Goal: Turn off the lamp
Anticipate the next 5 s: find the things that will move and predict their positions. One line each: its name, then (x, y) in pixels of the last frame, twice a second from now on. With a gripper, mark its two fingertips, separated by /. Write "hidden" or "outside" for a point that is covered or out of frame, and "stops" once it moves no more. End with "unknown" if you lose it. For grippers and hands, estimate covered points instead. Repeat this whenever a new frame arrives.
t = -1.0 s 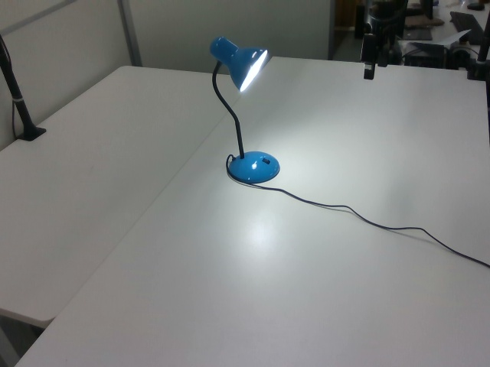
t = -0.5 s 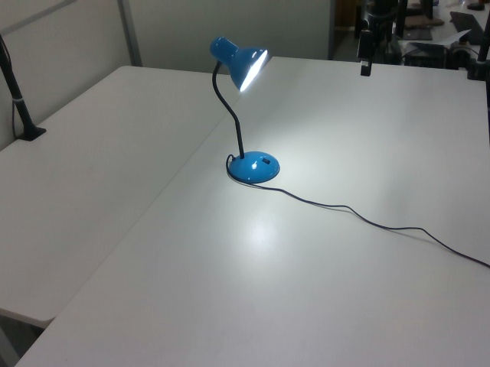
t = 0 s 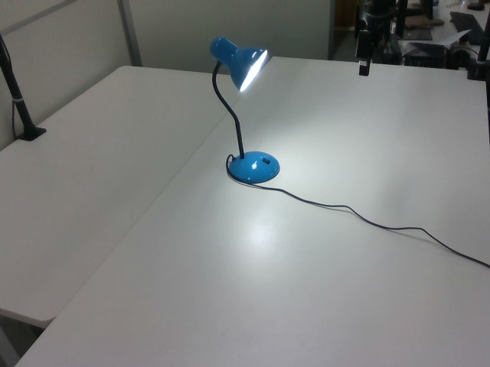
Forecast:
gripper: (377, 64)/(364, 75) (374, 68)/(367, 76) (371, 74)/(371, 74) (355, 81)/(355, 81) (322, 106)/(322, 106) (289, 139)/(289, 139) (278, 153)/(278, 154) (267, 158)/(267, 159) (267, 162)/(267, 162) (267, 161)/(267, 162) (262, 161)/(262, 161)

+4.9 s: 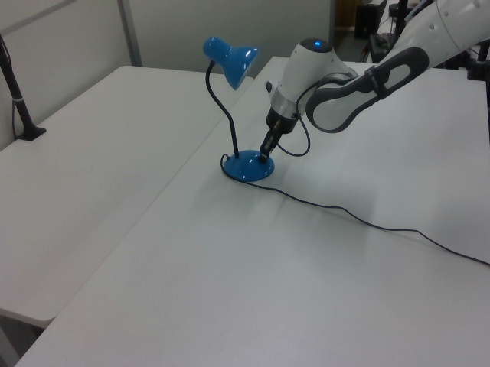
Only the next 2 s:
gripper: (262, 161)/(262, 161) (265, 162)/(264, 162) (268, 164)/(268, 164) (290, 165)/(290, 165) (325, 125)/(324, 127)

